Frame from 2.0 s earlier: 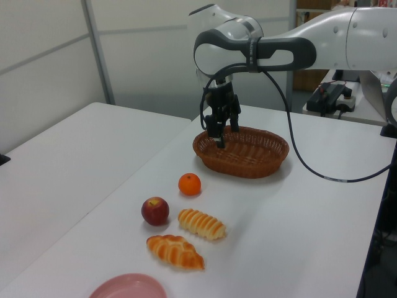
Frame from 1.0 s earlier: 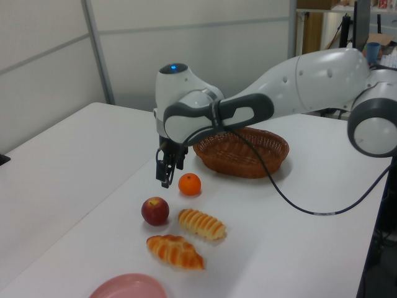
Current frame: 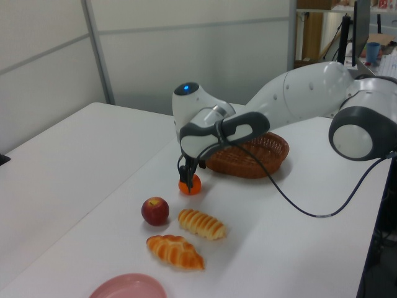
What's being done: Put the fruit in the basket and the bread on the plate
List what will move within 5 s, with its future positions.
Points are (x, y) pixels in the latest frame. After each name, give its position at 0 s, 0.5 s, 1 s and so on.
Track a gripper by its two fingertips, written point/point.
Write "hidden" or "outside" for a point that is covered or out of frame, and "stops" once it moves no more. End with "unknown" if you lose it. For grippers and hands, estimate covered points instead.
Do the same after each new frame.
orange: (190, 184) (191, 183) (185, 153) (222, 132) (233, 148) (230, 151) (230, 151) (230, 151) hidden (230, 151) hidden
ridged bread roll: (202, 224) (202, 224) (202, 224) (202, 224) (202, 224) (202, 224) (202, 224) (202, 224) (202, 224) (194, 217) (170, 239)
gripper: (203, 168)/(191, 186) (200, 175)/(190, 193) (195, 154)/(181, 165) (232, 131)/(217, 140) (242, 146)/(228, 157) (237, 133)/(221, 146) (200, 139)/(182, 152) (192, 184)/(177, 202) (201, 212)/(190, 234) (196, 213)/(191, 223) (164, 225)/(159, 232)

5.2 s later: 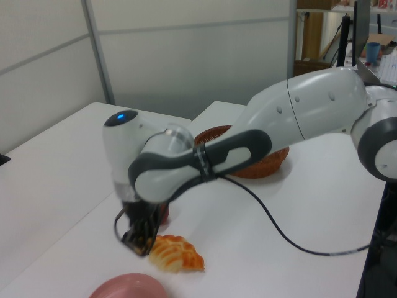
ridged bread roll: (159, 254) (129, 283) (115, 296) stops
red apple: (155, 211) hidden hidden (155, 211) (155, 211) (156, 211) (158, 203) (173, 163) (222, 127) (238, 135) (237, 138)
gripper: (150, 246)/(144, 254) (119, 292)/outside (125, 256)/(105, 285) (147, 206)/(126, 227) (155, 190)/(134, 207) (161, 198)/(142, 217) (169, 204)/(154, 222) (179, 157)/(161, 170) (238, 124)/(220, 133) (249, 131)/(232, 142) (250, 132)/(231, 143)

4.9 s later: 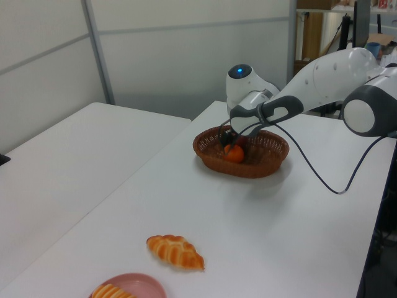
croissant: (176, 252) (176, 252) (176, 252) (176, 252) (176, 252) (176, 252) (176, 253) (173, 249) (160, 246) (146, 270) (143, 288)
gripper: (251, 135)/(233, 147) (234, 129)/(214, 139) (202, 166)/(184, 183) (188, 211)/(173, 235) (190, 234)/(178, 261) (191, 244)/(182, 266) (189, 253)/(186, 259) (186, 253)/(185, 255) (171, 239)/(170, 240) (155, 268)/(154, 270) (155, 275)/(150, 290)

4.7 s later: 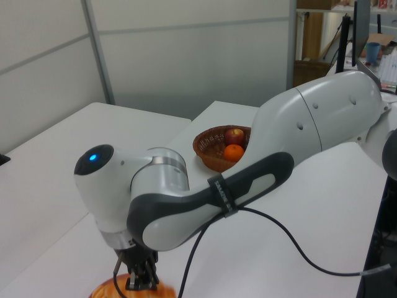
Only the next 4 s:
gripper: (153, 282)/(152, 286) (155, 261)/(146, 285) (177, 187)/(159, 212) (225, 137)/(207, 155) (242, 131)/(224, 145) (242, 131)/(225, 145) (241, 132)/(224, 147) (239, 135)/(223, 150) (239, 137)/(223, 152)

